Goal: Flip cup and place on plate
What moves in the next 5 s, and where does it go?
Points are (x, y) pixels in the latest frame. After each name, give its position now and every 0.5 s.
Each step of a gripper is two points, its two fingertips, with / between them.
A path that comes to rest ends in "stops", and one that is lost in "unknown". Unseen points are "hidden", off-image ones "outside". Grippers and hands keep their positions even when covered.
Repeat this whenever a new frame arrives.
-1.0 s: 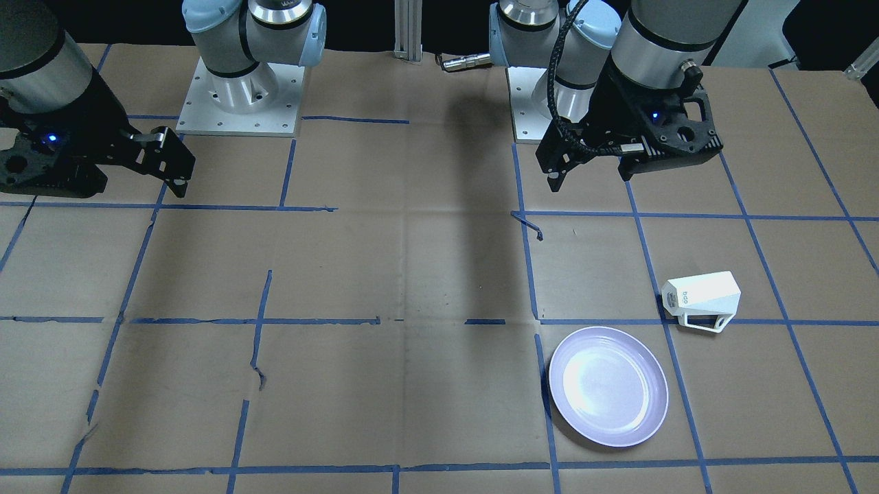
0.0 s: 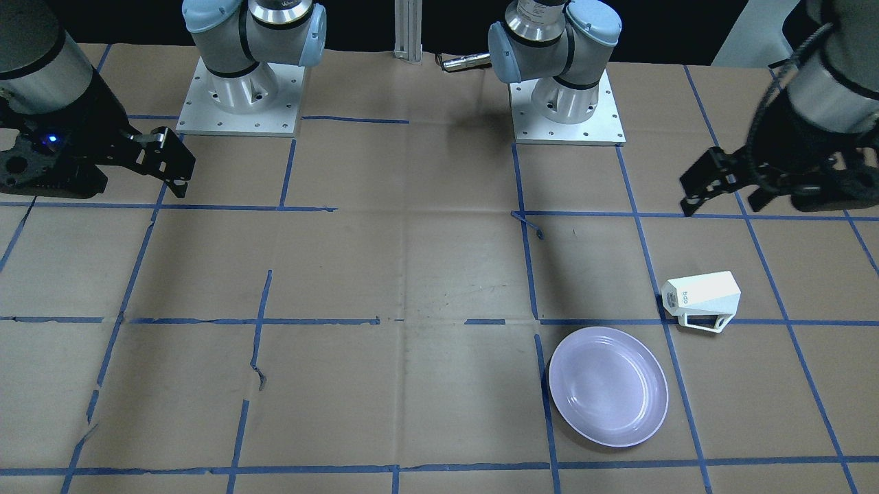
white faceted cup: (702, 298) (702, 298) (702, 298) (702, 298) (702, 298) (704, 299) (706, 300) (710, 299) (731, 280) (753, 262) (746, 266)
robot's left gripper: (746, 206)/(684, 210) (858, 204)/(801, 198) (849, 223)/(806, 209) (801, 265)/(791, 244) (745, 284)/(756, 259) (725, 287)/(746, 264) (722, 297)/(741, 279) (726, 292)/(730, 288) (757, 274)/(758, 273) (802, 232)/(803, 231) (764, 275)/(763, 274)

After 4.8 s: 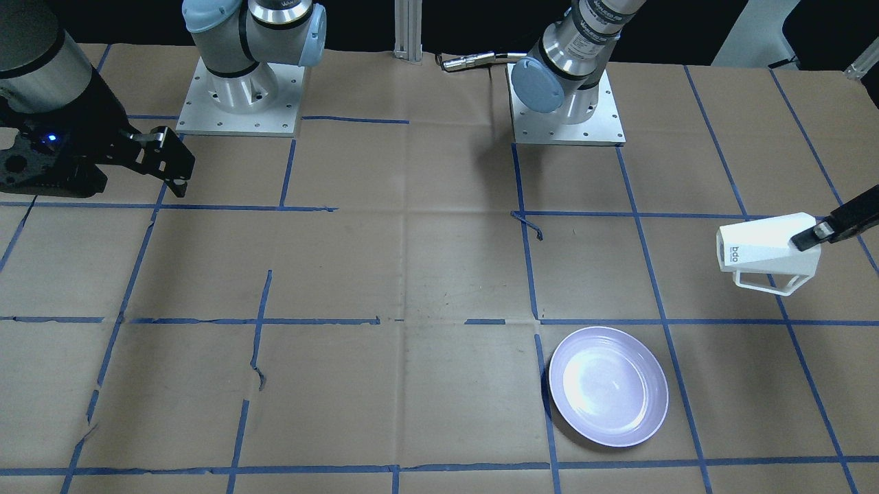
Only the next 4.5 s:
white faceted cup: (768, 250) (703, 298) (653, 339) (640, 357) (629, 371) (623, 368) (617, 364) stops
robot's left gripper: (789, 250)/(789, 249) (699, 314)/(697, 314) (634, 331)/(632, 332) (621, 355)/(619, 355) (603, 370)/(601, 371) (607, 369)/(591, 372) (630, 312)/(578, 319) (609, 210)/(549, 212) (605, 176)/(544, 177) (606, 174)/(544, 176)

